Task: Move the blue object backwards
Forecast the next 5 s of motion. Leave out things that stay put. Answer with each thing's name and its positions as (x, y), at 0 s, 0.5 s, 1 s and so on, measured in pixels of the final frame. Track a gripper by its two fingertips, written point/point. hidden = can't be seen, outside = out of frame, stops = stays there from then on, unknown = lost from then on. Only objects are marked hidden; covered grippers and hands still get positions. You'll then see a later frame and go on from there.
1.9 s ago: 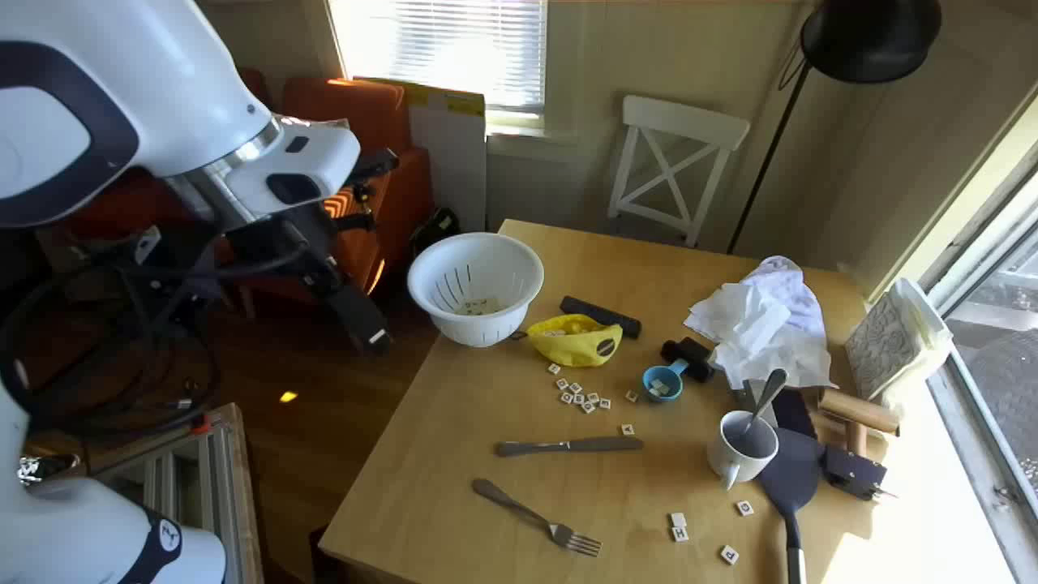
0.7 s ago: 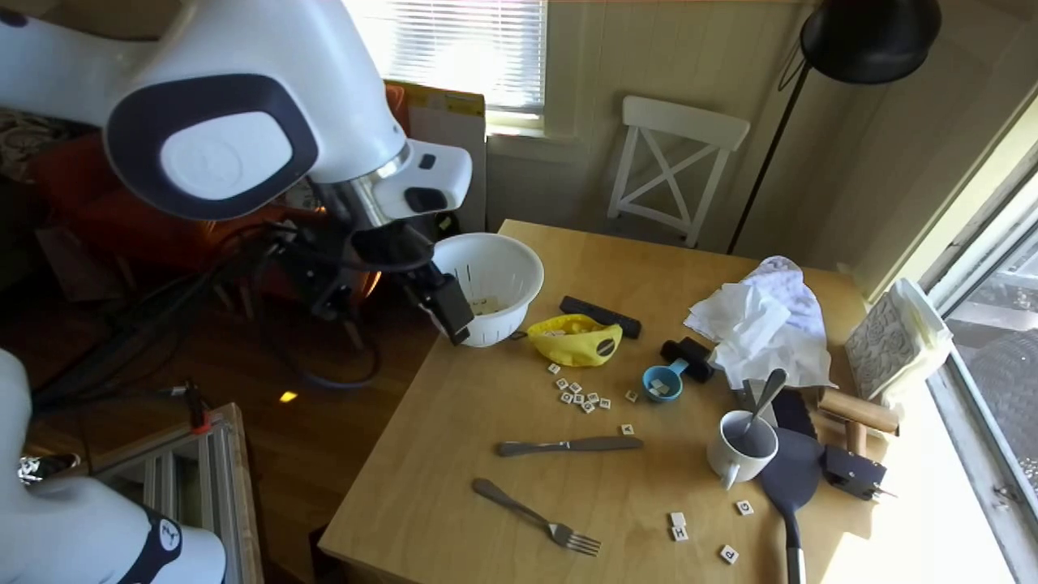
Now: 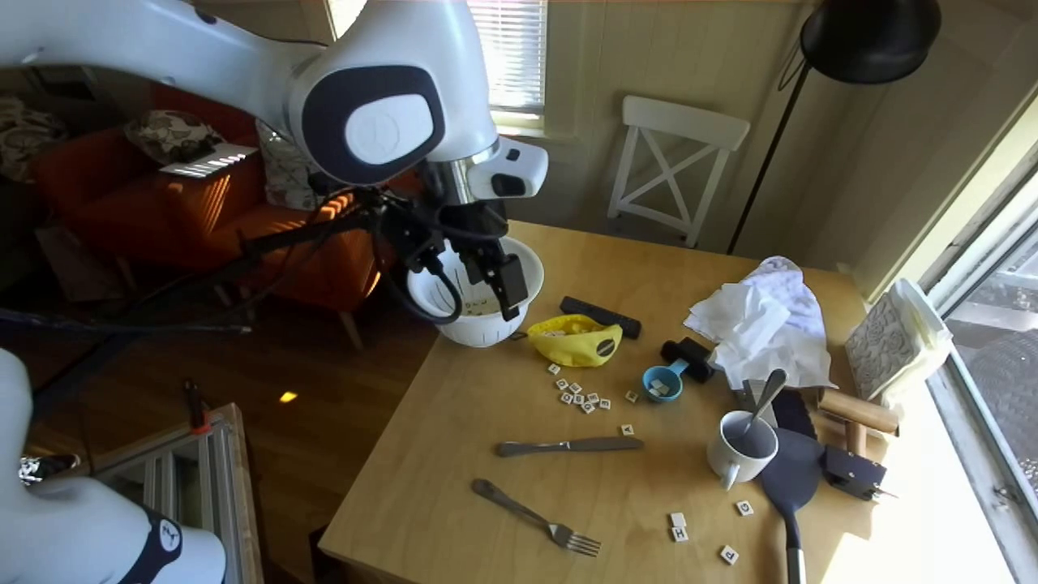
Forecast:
gripper: (514, 316)/(482, 283) (576, 302)/(550, 272) (635, 291)/(593, 268) (642, 289)/(598, 268) (659, 285)/(613, 267) (681, 302)/(635, 288) (692, 326)/(647, 310) (691, 332)/(647, 315) (685, 352)/(645, 332) (682, 382)/(643, 355) (675, 379)/(636, 354)

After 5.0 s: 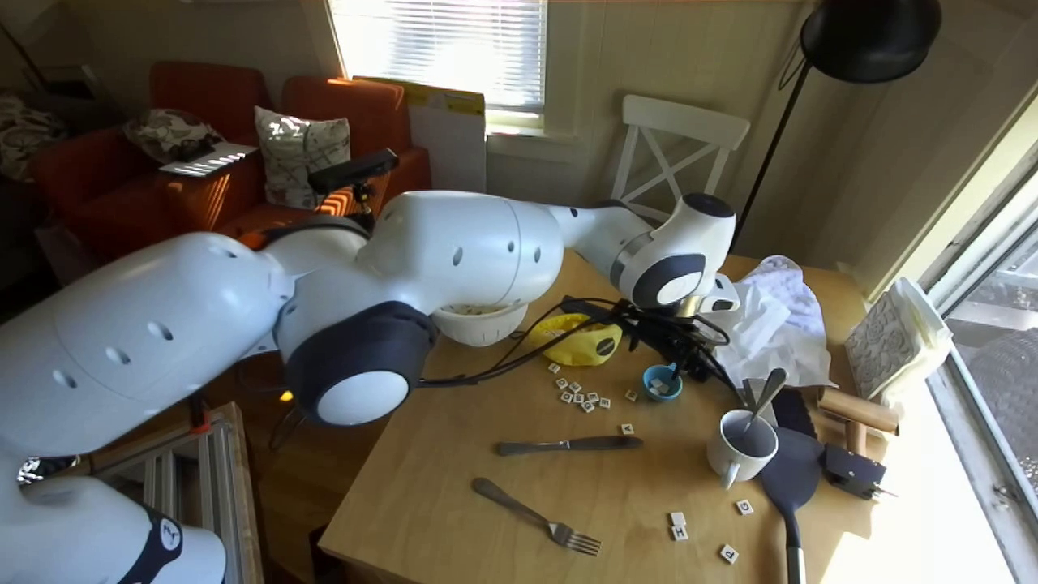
blue measuring cup with black handle block: (676, 370) (676, 370) (676, 370) (682, 369) (697, 381) (674, 392) (650, 403) (630, 411) (611, 420) (594, 430) (587, 446)
gripper: (675, 379)/(636, 354) (668, 375)/(628, 354) (651, 379)/(631, 369) (651, 378)/(649, 376) (666, 390)/(664, 388) (652, 396)/(649, 395) (618, 409)/(616, 407) (573, 420)/(570, 418) (561, 423)/(559, 421) (554, 433)/(551, 431) (538, 449)/(536, 447)

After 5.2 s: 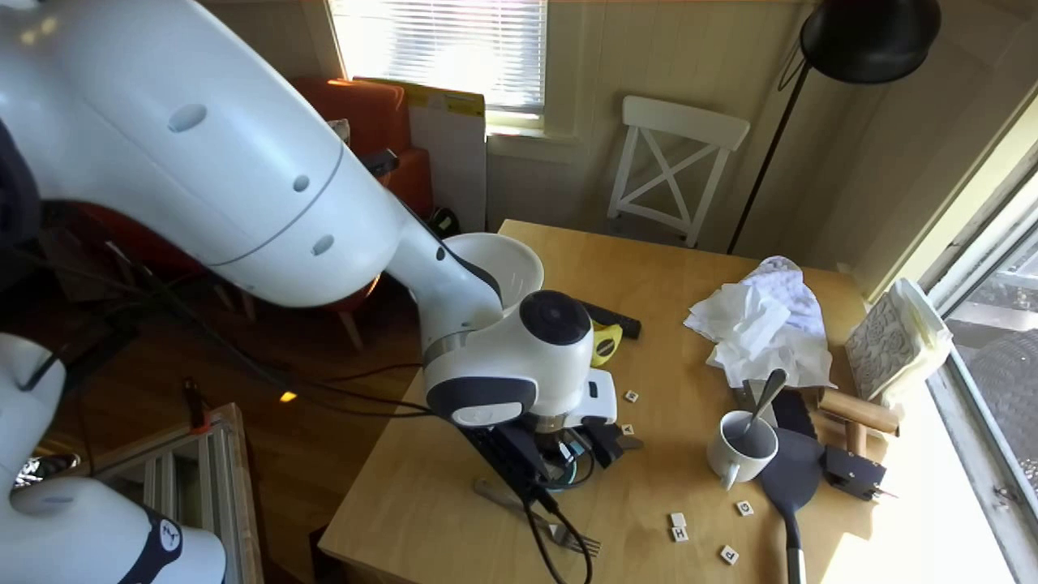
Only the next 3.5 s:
blue measuring cup with black handle block: (584, 453) (576, 462) (569, 470) (563, 479) (558, 481) stops
gripper: (538, 456)/(536, 454) (536, 454)/(534, 452) (536, 463)/(536, 460) (529, 459)/(529, 456) (526, 462)/(526, 459) (518, 462)/(517, 451) (520, 462)/(517, 425) (492, 441)/(482, 385)

